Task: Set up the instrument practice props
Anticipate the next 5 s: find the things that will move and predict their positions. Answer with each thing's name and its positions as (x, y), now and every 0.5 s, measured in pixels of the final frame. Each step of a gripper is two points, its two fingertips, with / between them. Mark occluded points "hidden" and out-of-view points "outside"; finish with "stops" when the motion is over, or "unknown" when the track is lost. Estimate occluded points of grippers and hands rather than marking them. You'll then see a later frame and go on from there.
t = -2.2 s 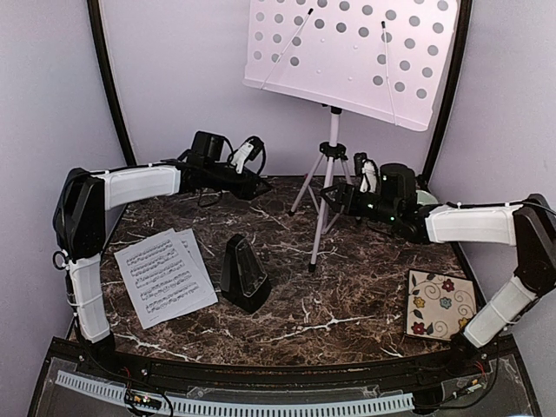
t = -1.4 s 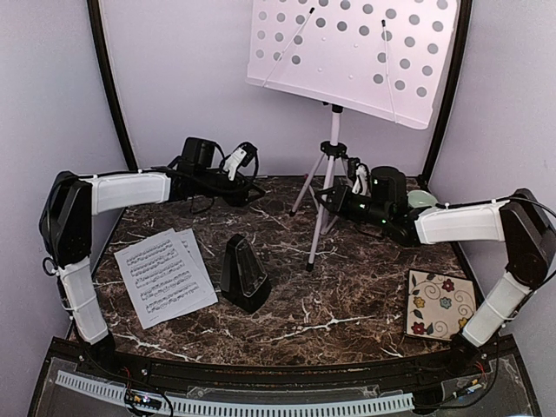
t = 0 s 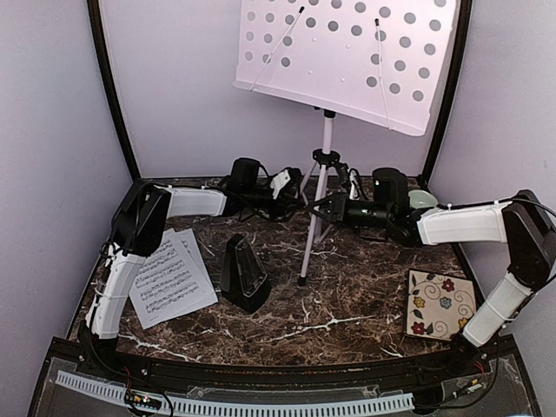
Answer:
white tripod music stand: (328, 130) (323, 129) (315, 133) (305, 136) (297, 131) (297, 127) stops
robot's left gripper: (302, 200)/(304, 206) (293, 199)/(294, 202) (278, 200)/(279, 204) (267, 203)/(268, 207) (253, 200)/(255, 203) (252, 197)/(254, 200) (235, 190)/(246, 204) (185, 165)/(213, 176) (139, 234)/(169, 225) (121, 265)/(144, 247) (110, 265)/(125, 246)
robot's right gripper: (308, 209)/(311, 211) (304, 209)/(307, 211) (300, 219)/(303, 221) (295, 229)/(298, 230) (292, 224)/(295, 224) (302, 214)/(304, 214) (305, 239)/(315, 239) (320, 208)/(343, 210) (337, 218)/(363, 220) (314, 224)/(337, 224) (289, 229)/(312, 224)

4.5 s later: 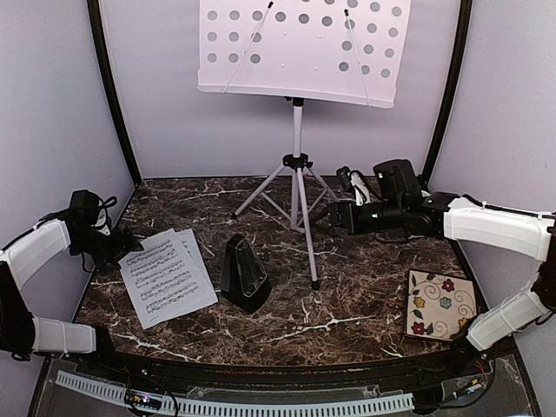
sheet music page: (163, 278) (163, 278) (164, 278) (164, 277) (155, 267) (162, 242) (172, 241) (192, 235) (208, 231) stops
robot's left gripper: (121, 266)/(143, 248) (110, 265)/(124, 247) (116, 265)/(124, 256) (121, 261)/(123, 258) (114, 231)/(114, 231) (134, 202)/(134, 202) (163, 198)/(163, 198) (183, 191)/(183, 191) (194, 187)/(194, 187) (203, 180)/(202, 180) (206, 181)/(206, 181)
robot's right gripper: (311, 224)/(335, 222) (288, 230)/(312, 224) (286, 229)/(309, 224) (286, 228)/(309, 223) (285, 224)/(308, 219) (279, 212)/(301, 206) (278, 203)/(300, 193) (270, 195)/(287, 176) (264, 190)/(280, 165) (253, 207)/(268, 179) (244, 186)/(253, 159)

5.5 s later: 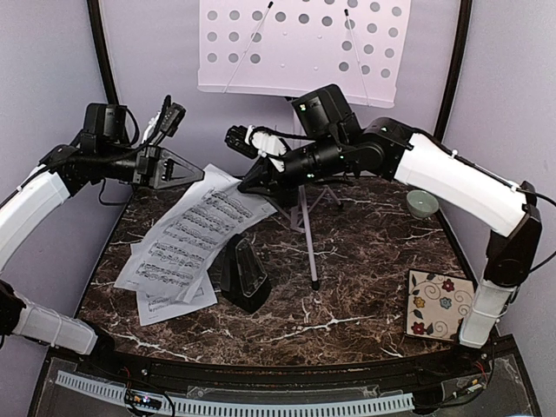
sheet music page: (193, 235) (198, 216) (196, 215) (216, 163) (257, 119) (284, 101) (354, 54) (343, 41) (333, 34) (326, 30) (326, 27)
robot's left gripper: (202, 176)/(202, 176) (189, 166)/(190, 168) (204, 195)/(208, 199) (199, 128)/(199, 128) (214, 80)/(214, 80) (241, 63)/(241, 64) (233, 31)/(247, 35) (262, 45)/(275, 52) (254, 37)/(268, 45) (242, 31)/(255, 38) (247, 35)/(255, 39)
robot's right gripper: (240, 190)/(240, 189) (246, 184)/(246, 184) (246, 184)/(246, 184) (296, 162)/(322, 131) (296, 140)/(317, 127) (311, 99)/(311, 99) (375, 39)/(375, 39) (366, 20)/(366, 20) (363, 19)/(363, 19) (354, 13)/(354, 13) (360, 11)/(360, 11)

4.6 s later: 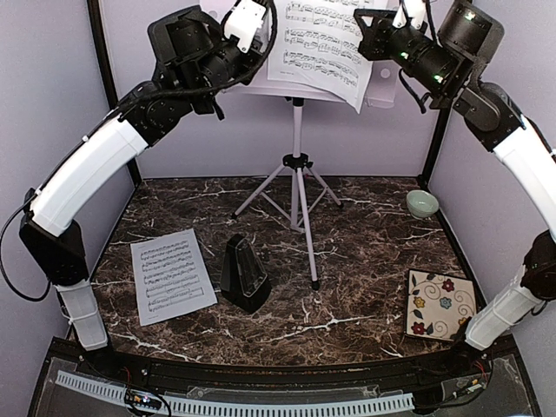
sheet music page: (325, 29) (326, 27) (325, 27) (321, 21) (319, 19) (317, 18) (294, 22) (268, 28) (258, 30) stops
robot's left gripper: (246, 33)/(258, 39) (246, 36)/(252, 39) (250, 39)/(251, 40) (254, 38)/(255, 39) (257, 38)/(258, 39) (255, 38)/(256, 38) (257, 38)/(258, 39) stops
robot's right gripper: (357, 13)/(357, 13) (360, 11)/(360, 11) (359, 15)/(359, 15) (366, 5)/(366, 5) (339, 9)/(339, 9) outside outside (297, 9)/(297, 9) (288, 6)/(288, 6) (276, 13)/(286, 7) (270, 17)/(295, 4)

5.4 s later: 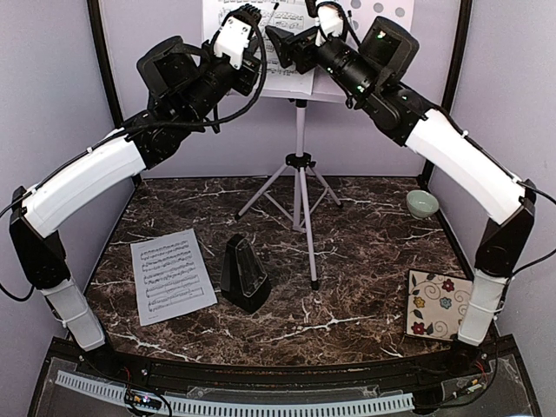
robot's left gripper: (258, 41)/(259, 42) (257, 41)/(259, 42) (257, 41)/(258, 42) (255, 47)/(266, 53) (223, 48)/(257, 66) (151, 115)/(182, 110) (126, 214)/(146, 194) (116, 240)/(135, 224) (125, 246)/(134, 241) (131, 245)/(136, 243) (138, 245)/(139, 245)
robot's right gripper: (268, 29)/(303, 13) (274, 36)/(315, 21) (258, 41)/(300, 24) (263, 42)/(308, 25) (280, 23)/(327, 9) (306, 38)/(345, 34) (294, 137)/(326, 129) (280, 161)/(310, 148) (274, 161)/(303, 148) (271, 158)/(301, 146) (270, 158)/(299, 145)

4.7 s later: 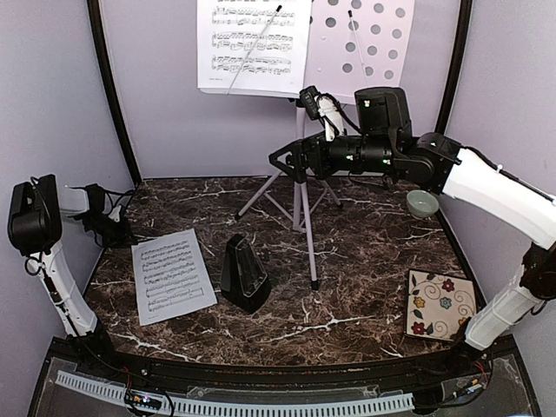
sheet music page: (172, 276) (176, 277) (183, 244) (195, 200) (197, 185) (208, 173) (229, 172) (255, 156) (286, 134) (314, 130) (323, 132)
robot's left gripper: (134, 245)/(138, 243) (141, 239)/(141, 239) (158, 200)/(159, 200) (165, 149)/(165, 149) (172, 116)/(172, 116) (173, 74)/(172, 74) (195, 62)/(195, 62) (208, 63)/(208, 62) (223, 70)/(223, 68) (233, 113)/(242, 125) (267, 126)/(271, 142)
robot's right gripper: (271, 159)/(301, 146) (269, 157)/(298, 145) (268, 151)/(298, 139) (265, 153)/(289, 135) (279, 148)/(298, 130) (281, 162)/(296, 146) (273, 145)/(276, 140) (278, 128)/(275, 126) (318, 105)/(318, 105) (349, 104)/(349, 104) (366, 104)/(366, 104)

